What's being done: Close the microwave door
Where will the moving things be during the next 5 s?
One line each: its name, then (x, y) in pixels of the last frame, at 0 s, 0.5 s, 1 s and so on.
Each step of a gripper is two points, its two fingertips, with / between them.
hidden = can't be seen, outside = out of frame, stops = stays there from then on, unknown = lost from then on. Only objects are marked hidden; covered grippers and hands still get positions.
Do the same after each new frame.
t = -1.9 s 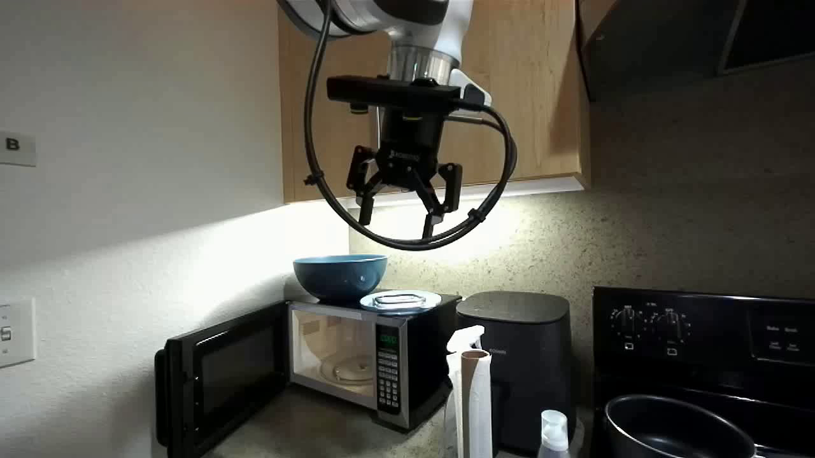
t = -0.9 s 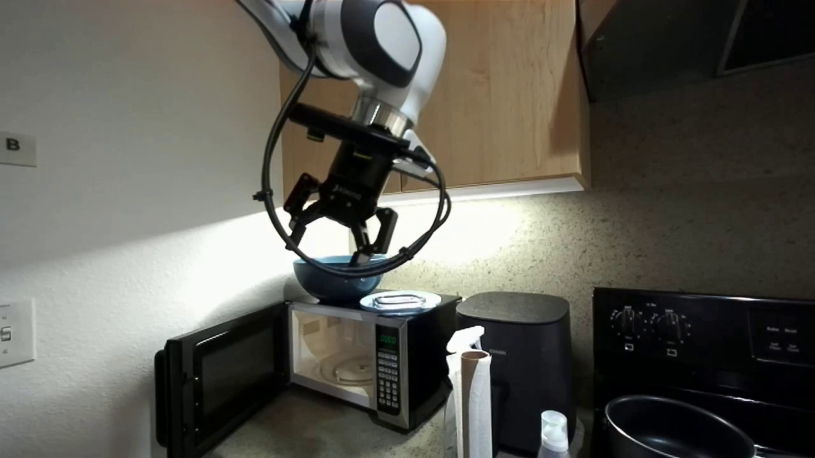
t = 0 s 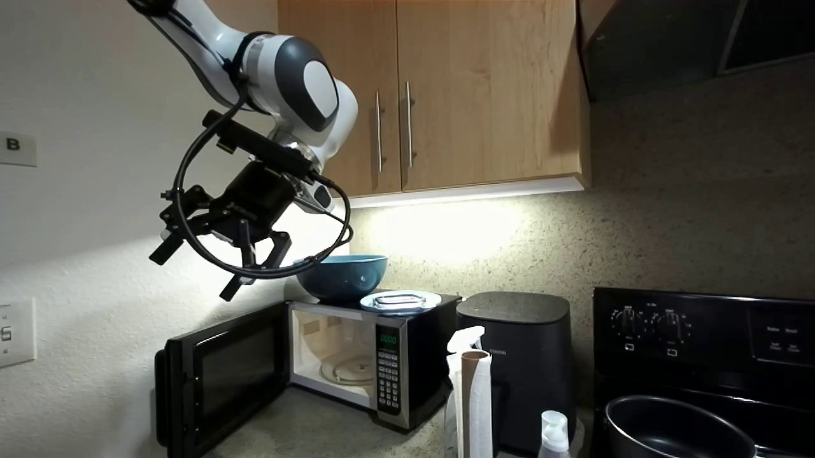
gripper: (221, 298)/(158, 266) (244, 327)/(181, 312) (223, 368)/(162, 358) (225, 357)/(169, 352) (162, 388)/(106, 387) (153, 396)/(99, 395) (158, 396)/(103, 397) (127, 398)/(70, 387) (120, 396)/(67, 381) (155, 384)/(103, 379) (165, 384)/(111, 382)

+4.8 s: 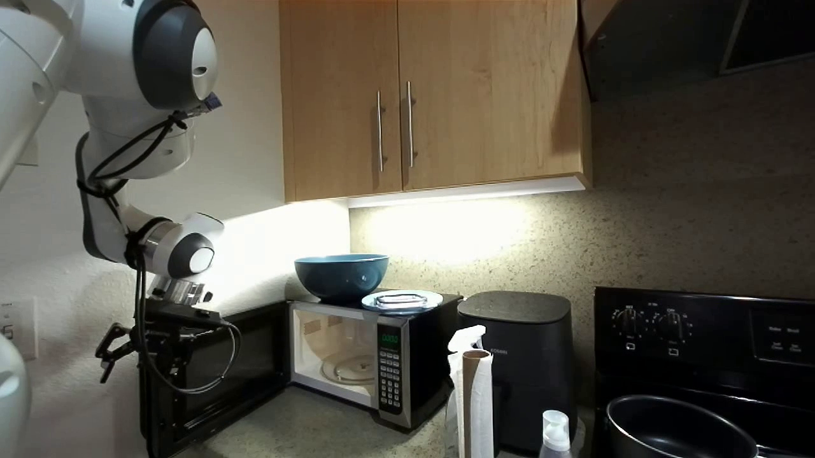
black microwave door: (220, 373) (229, 375) (240, 378) (246, 379) (242, 378) (239, 378) (240, 378) (242, 378) (245, 379) stops
gripper: (160, 384)/(107, 381) (181, 382)/(127, 379) (234, 334)/(189, 328) (236, 333)/(191, 328) (232, 341)/(186, 334) (214, 380)/(168, 364) (219, 379)/(175, 364) (227, 376)/(182, 364) (235, 373)/(189, 364) (258, 347)/(217, 334) (274, 330)/(236, 318)

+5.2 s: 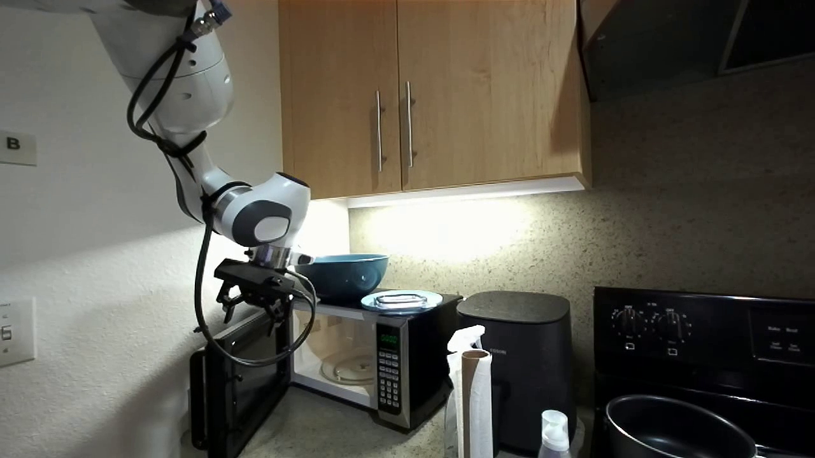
gripper: (269, 334)/(230, 322) (249, 346)/(208, 332) (269, 343)/(228, 333) (255, 345)/(213, 335) (233, 352)/(188, 341) (264, 366)/(217, 366) (284, 360)/(237, 364) (289, 360)/(243, 363) (296, 385)/(246, 383) (295, 390)/(245, 386) (245, 395)/(195, 386)

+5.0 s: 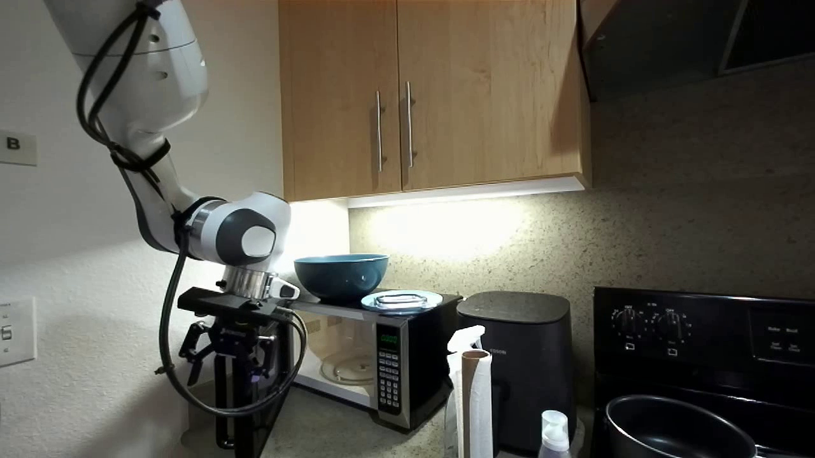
black microwave door: (260, 382) (260, 382) (260, 382) (265, 382) (278, 382) (296, 377) (320, 363) stops
gripper: (245, 395)/(195, 386) (207, 406)/(155, 396) (172, 426)/(118, 415) (204, 417)/(152, 412) (243, 412)/(194, 414) (281, 402)/(237, 408) (310, 346)/(274, 356) (328, 282)/(297, 294) (326, 282)/(296, 292) (298, 343)/(263, 347) (321, 329)/(286, 333)

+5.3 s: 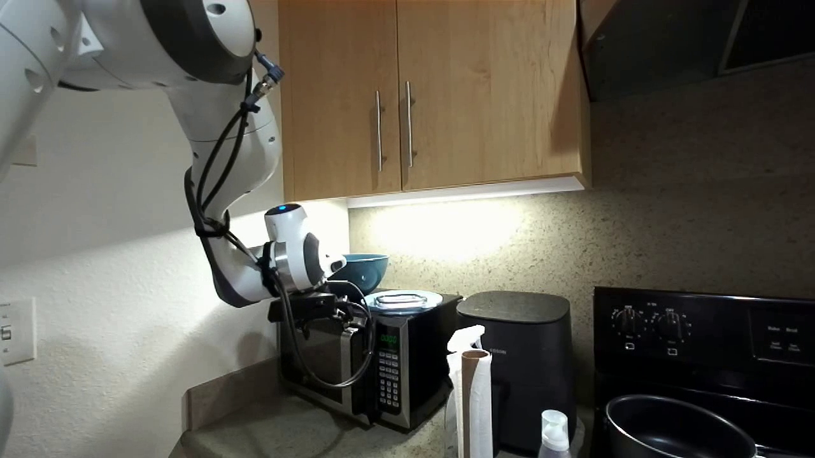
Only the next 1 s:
gripper: (344, 333)/(310, 337) (353, 333)/(320, 337) (359, 332)/(326, 339)

